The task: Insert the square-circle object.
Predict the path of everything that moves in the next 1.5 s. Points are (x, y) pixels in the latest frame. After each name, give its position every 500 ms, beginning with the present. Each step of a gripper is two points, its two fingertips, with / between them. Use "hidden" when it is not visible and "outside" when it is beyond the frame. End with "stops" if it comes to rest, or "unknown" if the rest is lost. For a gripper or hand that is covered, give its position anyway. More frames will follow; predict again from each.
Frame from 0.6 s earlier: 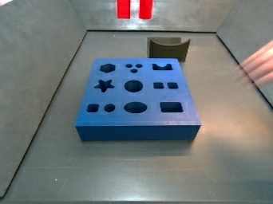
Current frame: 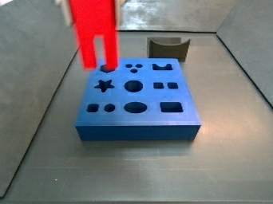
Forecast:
red two-pronged square-circle peg: (96, 28) (95, 55) (92, 75) (96, 81)
robot gripper: (70, 26)/(118, 25) (73, 59)/(116, 58) (73, 78)/(112, 79) (78, 83)/(115, 84)

